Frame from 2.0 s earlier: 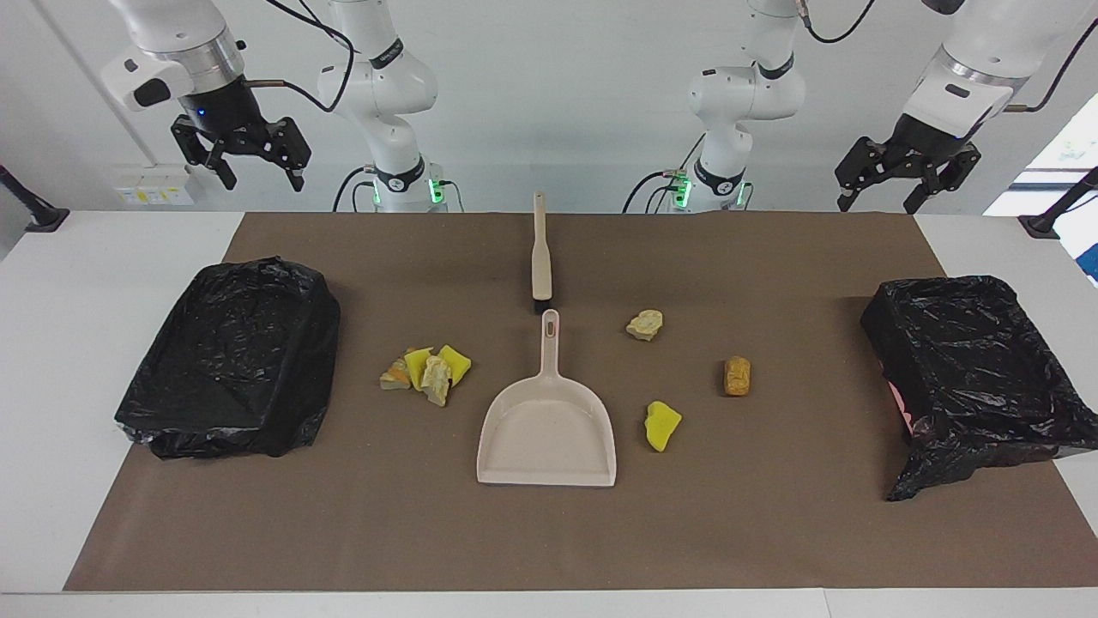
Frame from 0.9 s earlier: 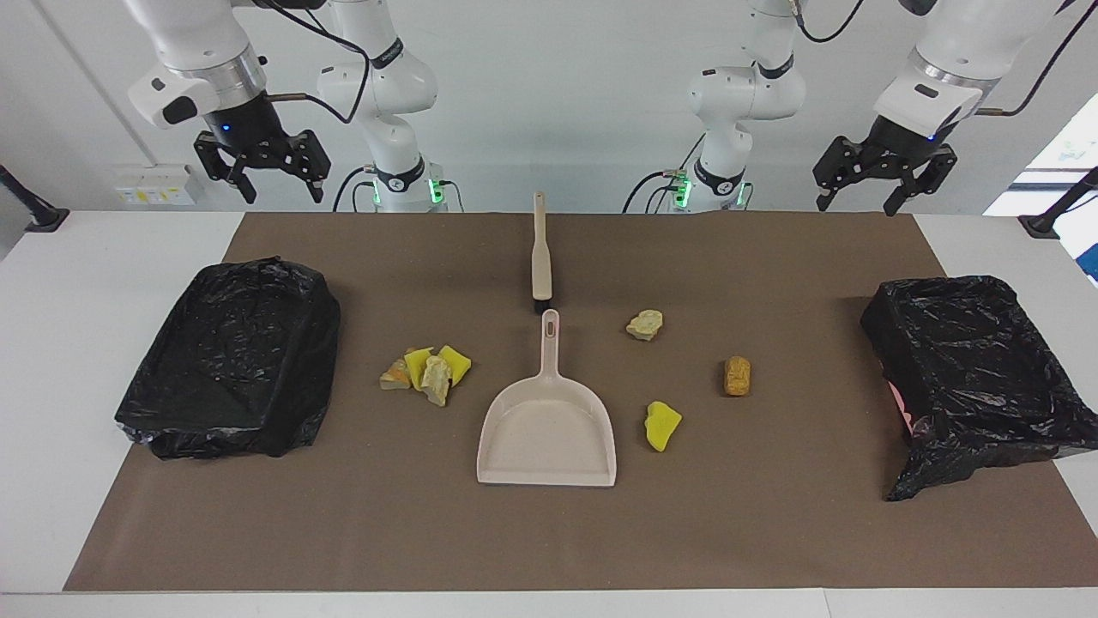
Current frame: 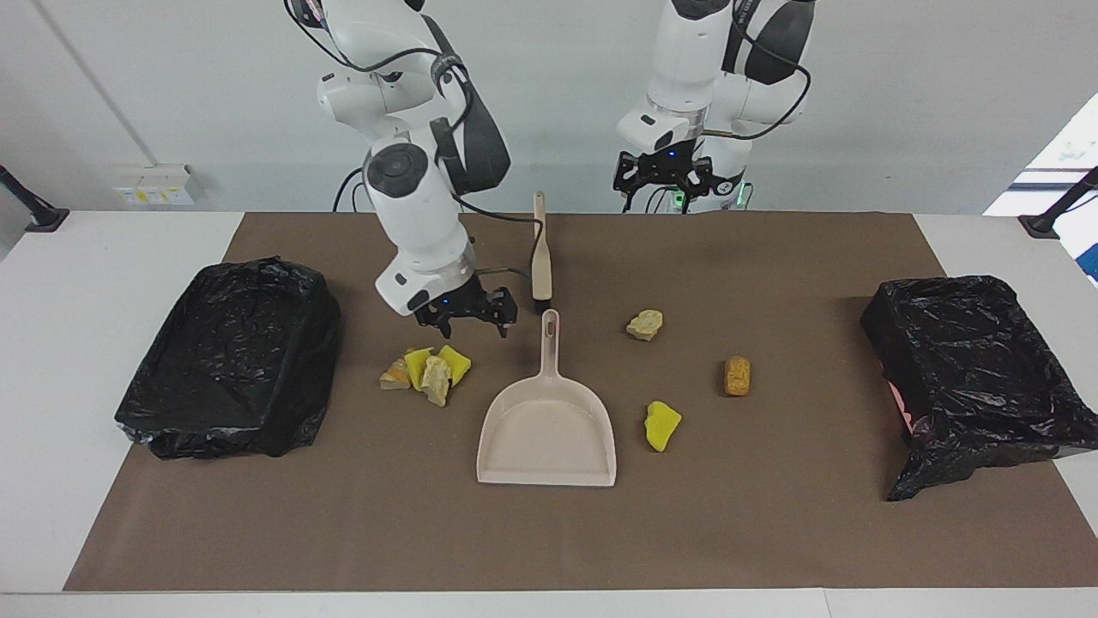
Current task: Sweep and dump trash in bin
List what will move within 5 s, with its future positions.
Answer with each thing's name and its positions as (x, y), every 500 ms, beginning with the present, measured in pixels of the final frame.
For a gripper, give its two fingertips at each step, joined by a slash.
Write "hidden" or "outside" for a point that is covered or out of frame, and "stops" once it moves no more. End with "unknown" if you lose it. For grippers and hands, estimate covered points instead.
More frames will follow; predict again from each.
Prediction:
beige dustpan: (547, 422) (547, 422) (547, 422) (551, 426) (557, 432) (540, 425) (522, 410) (508, 391) (515, 377) (549, 359) (551, 359)
beige hand brush: (540, 258) (540, 258) hidden hidden (540, 258) (538, 259) (552, 266) (587, 282) (664, 321) (768, 344) (717, 314)
robot's left gripper: (626, 206)/(677, 209) (576, 203)/(621, 207) (530, 215)/(571, 219) (524, 220)/(564, 224) (528, 227)/(562, 230) (534, 226)/(548, 227) (544, 228)/(555, 228) (617, 269)/(629, 267) (720, 313)/(732, 309) (739, 301)/(750, 296) (685, 283)/(696, 279)
robot's right gripper: (454, 335)/(505, 334) (513, 343)/(560, 344) (526, 349)/(573, 349) (539, 352)/(562, 352) (539, 357)/(555, 354) (487, 349)/(502, 342) (437, 348)/(449, 336) (435, 348)/(444, 334) (468, 340)/(474, 326) (478, 339)/(483, 325) (480, 336)/(486, 323)

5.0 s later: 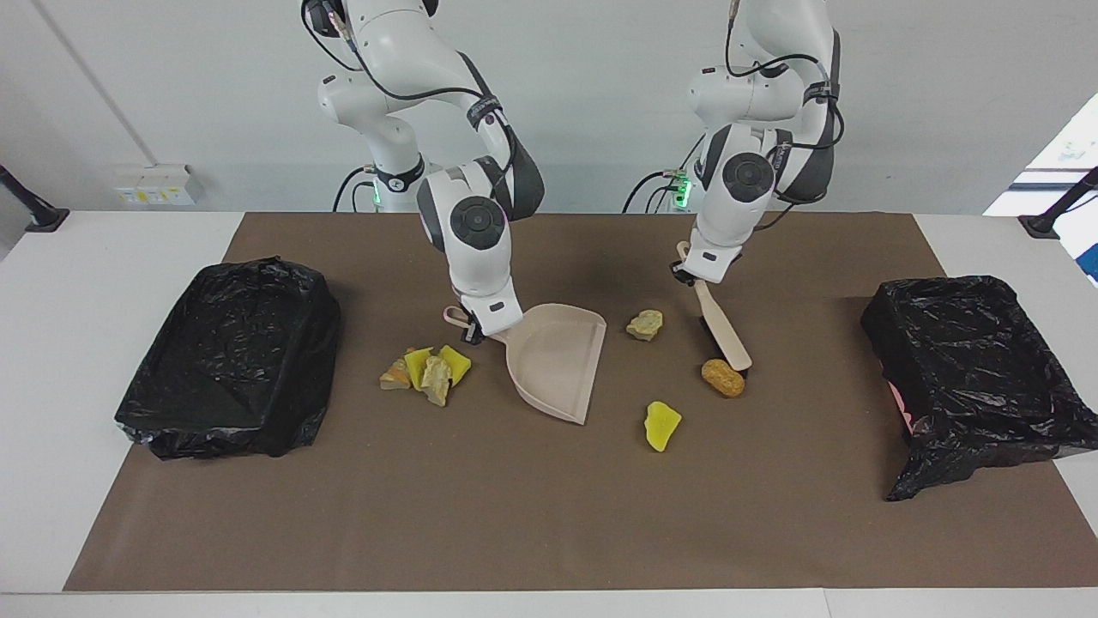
beige hand brush: (717, 314) (701, 311) (641, 316) (602, 312) (698, 343) (766, 354) (688, 340) (601, 309) (589, 308) (687, 365) (660, 391)
small beige food chunk: (645, 324) (643, 325) (615, 339) (582, 347) (598, 342) (599, 342) (599, 342) (570, 335) (558, 333) stops
orange-brown nugget: (722, 378) (717, 379) (714, 379) (714, 379) (714, 379) (713, 379) (656, 370) (568, 366) (549, 364) stops
yellow sponge piece: (661, 424) (661, 424) (661, 424) (661, 424) (661, 424) (661, 424) (661, 424) (661, 424) (661, 424) (661, 424) (630, 416)
robot's left gripper: (686, 283)/(697, 279) (627, 278)/(636, 273) (598, 286)/(609, 283) (572, 279)/(583, 277) (673, 304)/(685, 302) (739, 312)/(752, 310) (657, 292)/(670, 292) (575, 256)/(586, 258) (638, 296)/(651, 297) (720, 356)/(734, 358) (665, 340)/(677, 343)

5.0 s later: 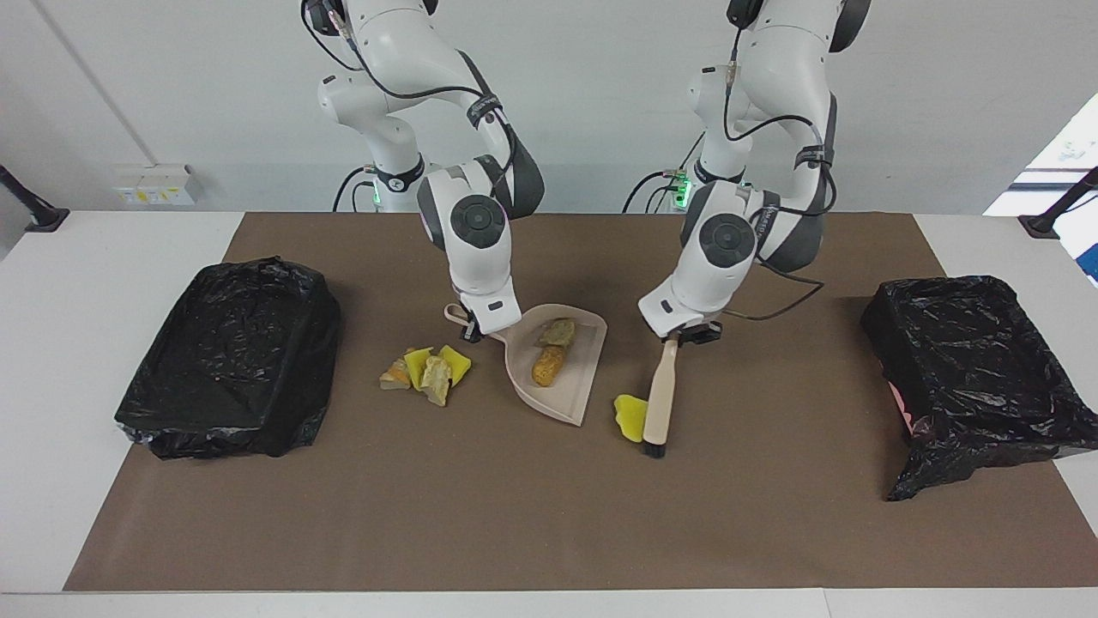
beige dustpan: (551, 359) (551, 359) (548, 360) (521, 361) (410, 344) (259, 315) (187, 302) (163, 306) (152, 312) (138, 310) (161, 287)
beige hand brush: (661, 391) (600, 342) (606, 336) (623, 325) (600, 288) (573, 253) (564, 242) stops
small beige food chunk: (558, 331) (555, 329) (552, 329) (531, 331) (432, 313) (294, 286) (225, 275) (214, 282) (222, 292) (232, 299) (233, 300)
orange-brown nugget: (549, 364) (531, 352) (524, 350) (497, 349) (388, 328) (241, 299) (168, 287) (170, 296) (193, 305) (209, 307) (212, 318)
yellow sponge piece: (631, 417) (570, 368) (553, 359) (527, 362) (421, 344) (276, 316) (207, 304) (206, 313) (228, 326) (235, 336) (235, 339)
robot's left gripper: (666, 340)/(679, 344) (602, 289)/(613, 294) (619, 295)/(632, 298) (608, 273)/(621, 272) (568, 224)/(579, 223) (550, 206)/(561, 206) (552, 211)/(563, 210) (552, 216)/(564, 215) (562, 242)/(605, 243) (645, 254)/(698, 258) (724, 222)/(782, 226)
robot's right gripper: (480, 335)/(486, 321) (480, 334)/(486, 321) (480, 335)/(486, 321) (434, 327)/(443, 314) (330, 289)/(343, 276) (169, 264)/(184, 251) (66, 252)/(82, 240) (58, 274)/(69, 260) (47, 280)/(55, 265) (31, 273)/(38, 256) (36, 227)/(44, 211)

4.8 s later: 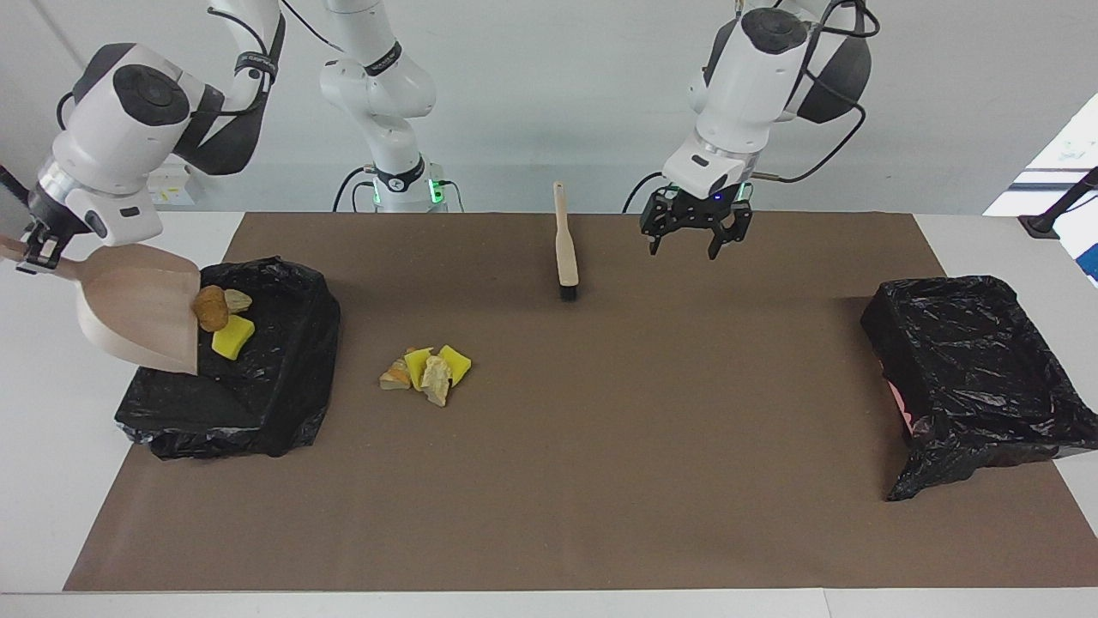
beige dustpan: (132, 304) (193, 269) (290, 291) (385, 314) (515, 378) (580, 421) (587, 435) stops
orange-brown nugget: (211, 307) (213, 329) stops
robot's left gripper: (683, 238)/(739, 242) (755, 217)/(814, 220) (787, 213)/(847, 219) (811, 205)/(870, 209) (809, 203)/(869, 207) (808, 202)/(867, 207) (807, 202)/(867, 206) (807, 202)/(867, 206) (793, 219)/(854, 225) (712, 300)/(771, 307) (607, 346)/(659, 351)
robot's right gripper: (22, 253)/(29, 237) (87, 220)/(97, 205) (226, 242)/(241, 230) (389, 254)/(407, 248) (530, 307)/(546, 306) (577, 353)/(593, 352) (574, 364)/(590, 363) (553, 338)/(597, 335) (521, 250)/(571, 244) (535, 203)/(579, 197) (535, 197)/(576, 194)

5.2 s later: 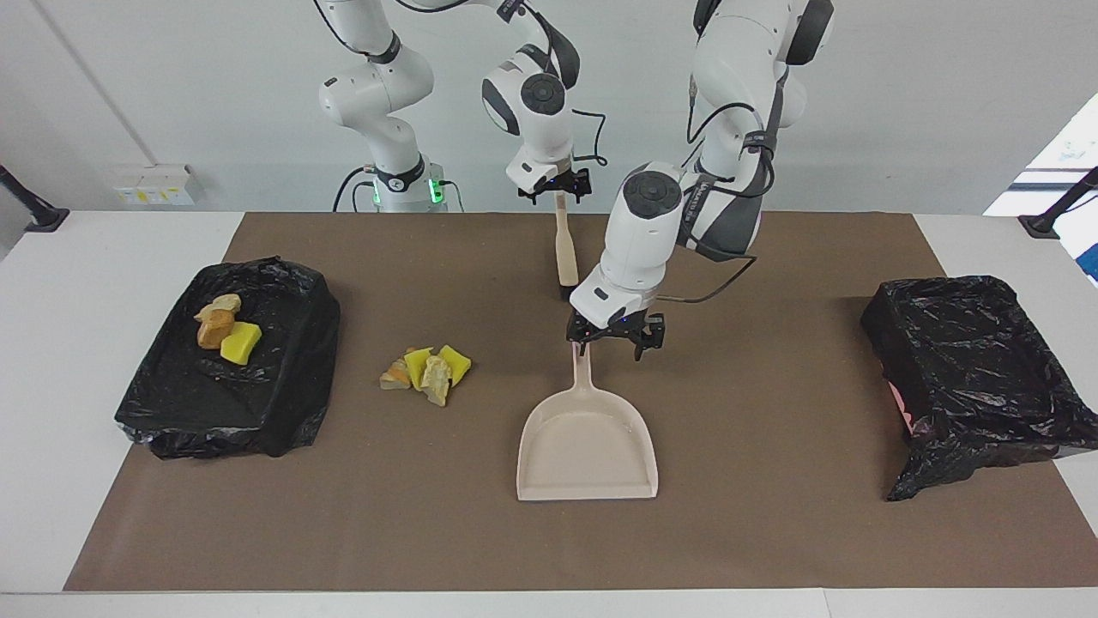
beige dustpan: (587, 438) (587, 438) (594, 445) (589, 434) (582, 420) (573, 386) (555, 364) (546, 353) stops
beige hand brush: (564, 247) (564, 247) (563, 247) (535, 247) (501, 247) (422, 277) (369, 319) (371, 340) (411, 341) (477, 329) (509, 314)
striped orange bread piece: (398, 374) (398, 374) (398, 374) (398, 374) (398, 374) (398, 374) (398, 374) (402, 372) (436, 360) (504, 344) (530, 336)
yellow sponge piece: (417, 364) (417, 364) (417, 364) (417, 364) (417, 364) (417, 364) (417, 364) (420, 363) (451, 360) (520, 354) (556, 340)
pale beige food chunk: (436, 381) (436, 381) (436, 381) (436, 381) (436, 381) (436, 381) (436, 381) (437, 381) (457, 381) (502, 379) (534, 367)
yellow sponge piece: (453, 364) (453, 364) (453, 364) (453, 364) (453, 364) (453, 364) (453, 364) (456, 364) (480, 370) (533, 384) (564, 369)
robot's left gripper: (585, 352)/(635, 356) (563, 369)/(608, 372) (585, 379)/(601, 380) (596, 379)/(612, 383) (624, 361)/(636, 371) (622, 342)/(631, 354) (608, 326)/(615, 338) (597, 317)/(603, 330) stops
robot's right gripper: (537, 201)/(577, 199) (544, 214)/(581, 213) (557, 216)/(570, 216) (556, 212)/(567, 212) (506, 205)/(518, 206) (420, 230)/(432, 231) (351, 273)/(365, 274) (353, 298)/(366, 298) (397, 303)/(409, 303) (475, 288)/(487, 287) (510, 271)/(521, 270)

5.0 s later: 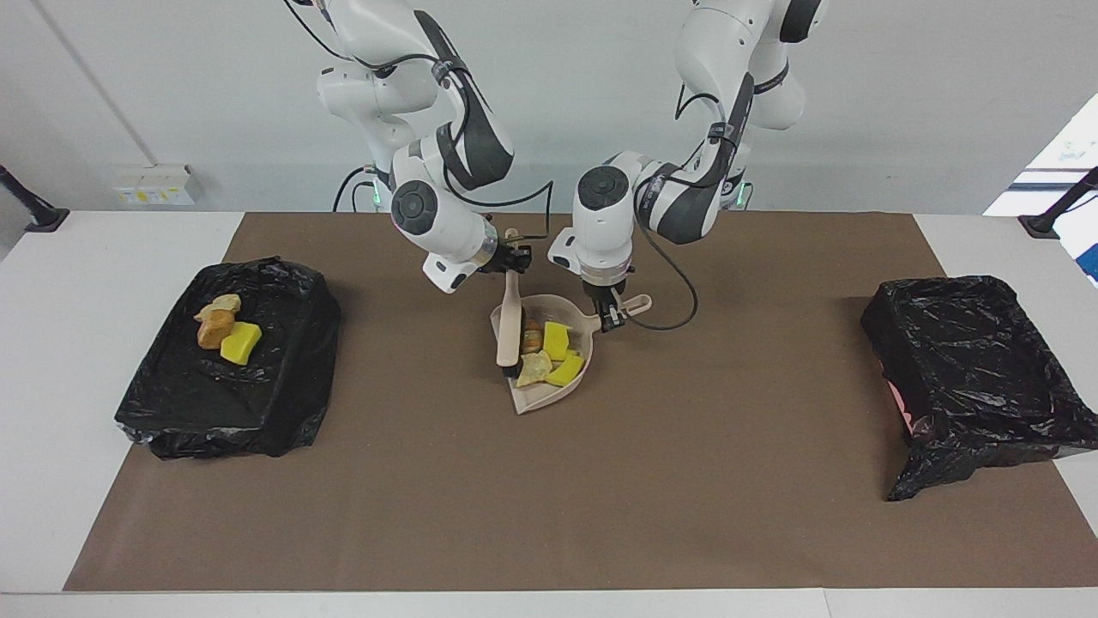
beige dustpan: (547, 348) (550, 350) (594, 352) (707, 352) (859, 347) (974, 339) (1034, 331) (1056, 321) (1064, 312) (995, 334) (926, 355)
beige hand brush: (510, 314) (502, 297) (494, 268) (509, 240) (545, 250) stops
striped orange bread piece: (530, 336) (531, 338) (572, 340) (680, 340) (824, 335) (931, 328) (982, 324) (943, 370) (942, 371) hidden hidden
yellow sponge piece: (556, 340) (557, 333) (600, 330) (711, 329) (856, 322) (963, 313) (1016, 305) (974, 321) stops
pale beige food chunk: (534, 367) (536, 369) (581, 371) (698, 373) (854, 367) (966, 360) (1009, 354) (938, 333) (944, 335) hidden hidden
yellow sponge piece: (564, 369) (566, 368) (612, 370) (734, 373) (893, 366) (1008, 356) (1054, 351) (1018, 355) (997, 361) (1003, 363) (1009, 366)
robot's left gripper: (601, 318)/(607, 330) (607, 323)/(612, 335) (663, 327)/(669, 340) (788, 319)/(798, 332) (922, 309)/(935, 323) (1054, 289)/(1071, 301) outside outside outside (1072, 270)/(1090, 285) (871, 322)/(888, 333)
robot's right gripper: (510, 272)/(521, 271) (488, 240)/(500, 236) (451, 198)/(464, 196) (526, 199)/(538, 199) (534, 211)/(545, 211) (537, 217)/(548, 217) (535, 219)/(545, 218) (524, 219)/(556, 217) (512, 233)/(554, 231) (452, 224)/(500, 226) (407, 221)/(459, 225)

